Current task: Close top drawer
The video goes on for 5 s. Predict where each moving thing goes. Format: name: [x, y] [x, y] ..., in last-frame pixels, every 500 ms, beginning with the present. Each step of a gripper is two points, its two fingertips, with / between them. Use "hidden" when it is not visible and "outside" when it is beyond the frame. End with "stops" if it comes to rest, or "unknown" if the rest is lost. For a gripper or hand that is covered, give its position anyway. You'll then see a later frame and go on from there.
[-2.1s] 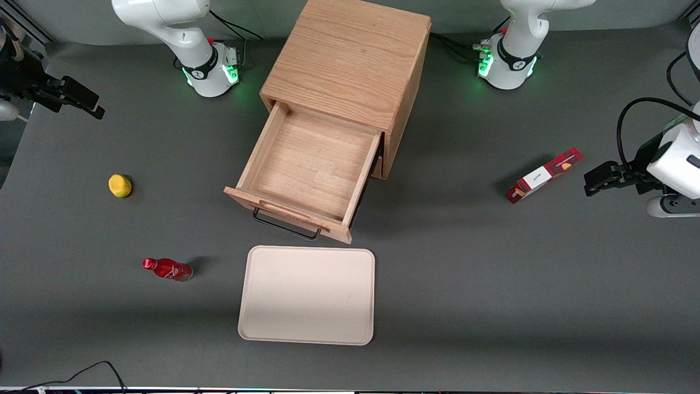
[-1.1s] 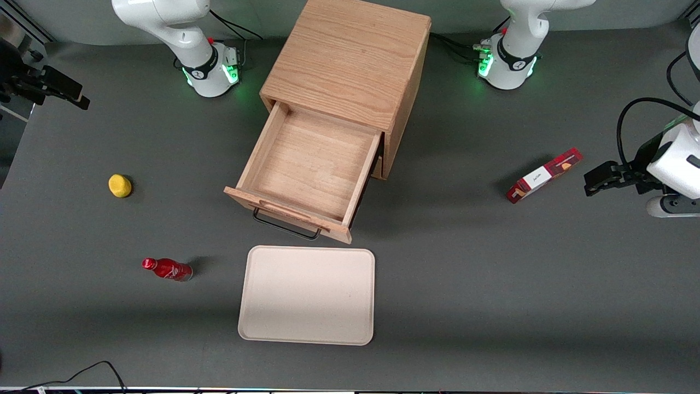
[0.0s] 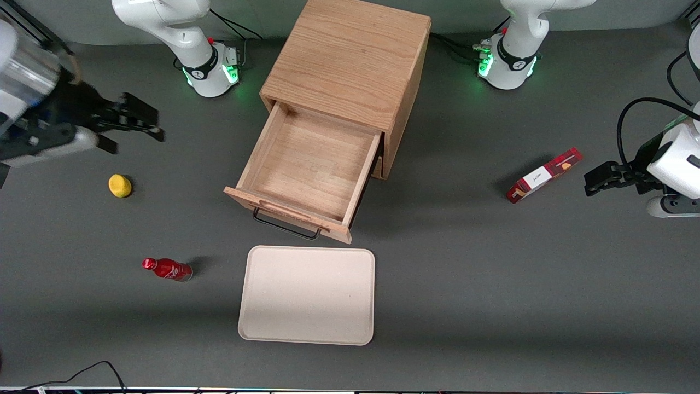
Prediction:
wooden top drawer: [310, 166] [310, 166] [310, 166] [310, 166] [310, 166] [310, 166] [310, 166] [310, 166] [311, 164] [315, 156] [320, 142]
gripper: [120, 149]/[163, 137] [203, 180]/[239, 156] [205, 226]/[232, 191] [212, 249]/[235, 214] [225, 262]/[246, 230] [241, 257]/[261, 224] [251, 255]/[270, 223] [257, 252]/[276, 222] [263, 249]/[281, 218] [274, 239]/[291, 209] [281, 223]/[296, 192]

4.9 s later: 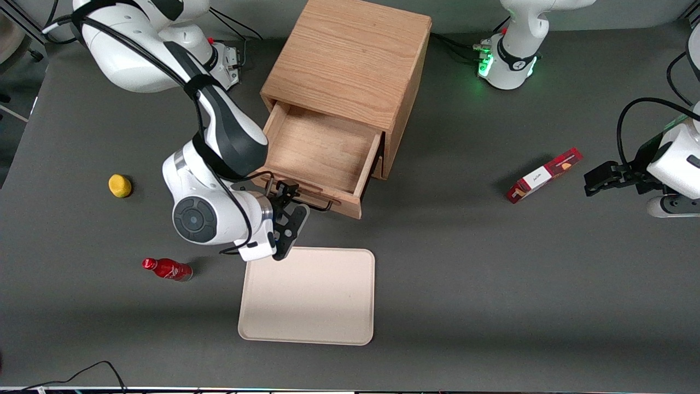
wooden top drawer: [319, 144] [326, 130] [330, 121] [333, 113] [338, 103] [341, 95] [343, 90] stops
gripper: [280, 225]/[296, 195] [287, 207]/[302, 176] [293, 198]/[307, 167] [299, 188]/[313, 157] [303, 176]/[316, 145] [306, 169]/[319, 138] [311, 163]/[323, 131] [312, 161]/[324, 129] [311, 155]/[323, 123] [298, 127]/[313, 92] [194, 69]/[238, 49]

